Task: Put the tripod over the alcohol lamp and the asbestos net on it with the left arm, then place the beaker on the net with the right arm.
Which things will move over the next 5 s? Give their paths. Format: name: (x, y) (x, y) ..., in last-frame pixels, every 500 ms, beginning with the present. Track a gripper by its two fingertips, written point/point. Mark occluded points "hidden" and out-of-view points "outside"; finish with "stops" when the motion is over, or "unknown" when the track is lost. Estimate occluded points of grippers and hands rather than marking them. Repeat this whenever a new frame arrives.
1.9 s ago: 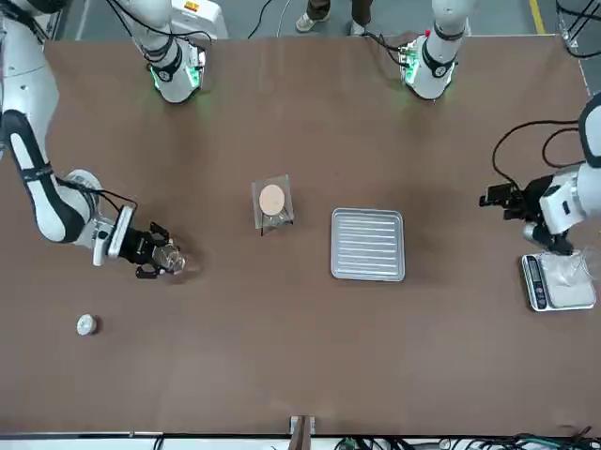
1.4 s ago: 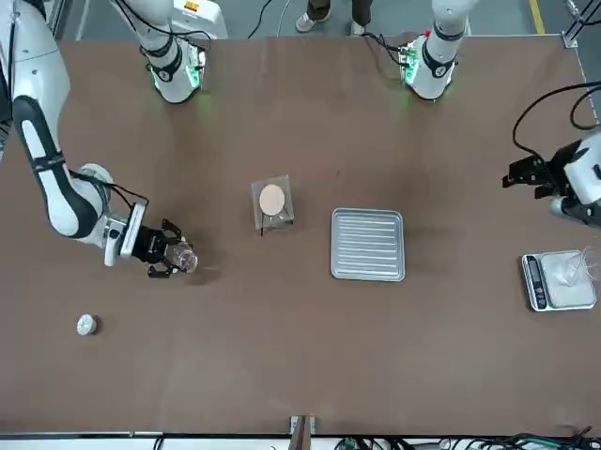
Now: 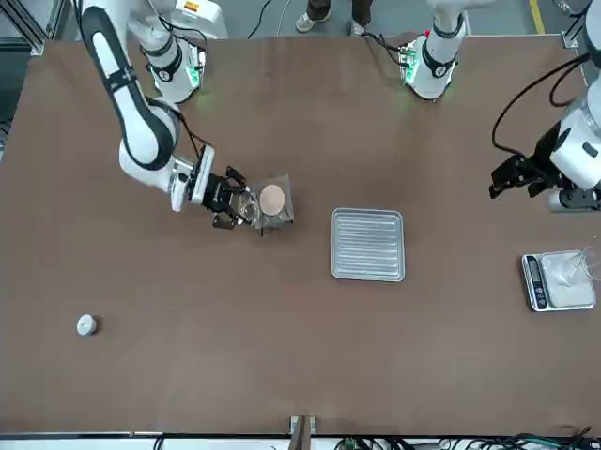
clear glass beaker: (248, 206) (261, 192) (266, 188) (267, 192) (269, 195) stops
left gripper: (256, 197)/(249, 223) (269, 182)/(261, 206) (273, 178)/(266, 202) (273, 182)/(267, 205) (274, 184)/(269, 208) (273, 185)/(269, 209) (275, 185)/(267, 212) (275, 181)/(264, 218) (273, 180)/(261, 218) (268, 182)/(257, 219) (261, 185)/(250, 222)
right gripper: (491, 196)/(530, 195) (499, 190)/(538, 187) stops

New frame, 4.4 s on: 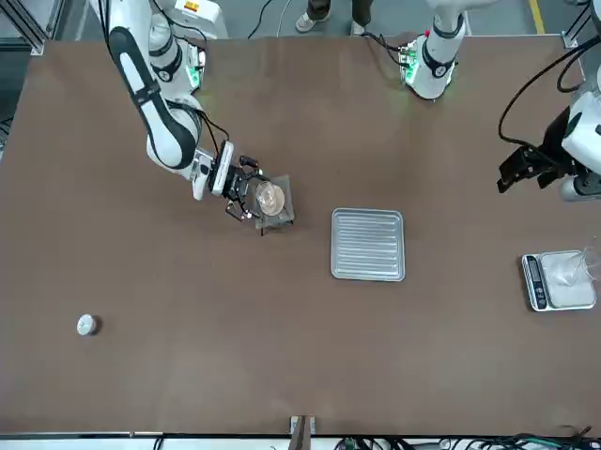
left gripper: (269, 181)/(258, 218) (264, 184)/(254, 221) (251, 189)/(238, 226) (211, 207)/(198, 247) (191, 228)/(172, 267) (187, 233)/(166, 272) (179, 241)/(157, 280) (163, 259)/(138, 295) (144, 276)/(117, 305) (129, 289)/(101, 308) (126, 281)/(97, 292)

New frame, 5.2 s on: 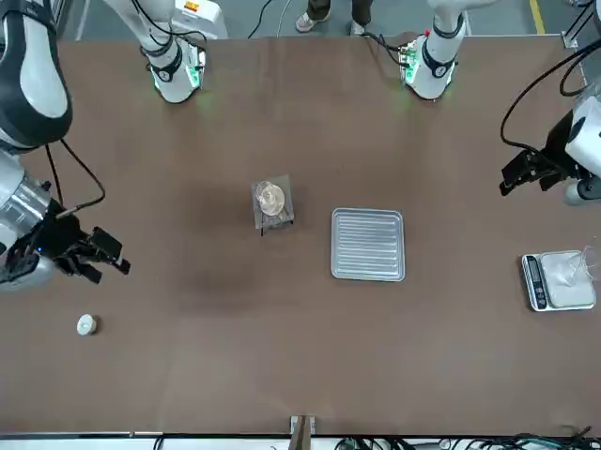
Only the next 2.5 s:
left gripper: (128, 272)/(99, 280) (120, 261)/(90, 269) (112, 250)/(81, 257) (94, 226)/(59, 231) (77, 196)/(37, 199) (83, 184)/(40, 187)
right gripper: (502, 194)/(544, 189) (509, 195)/(550, 189) (515, 196)/(556, 189) (516, 195)/(558, 188) stops

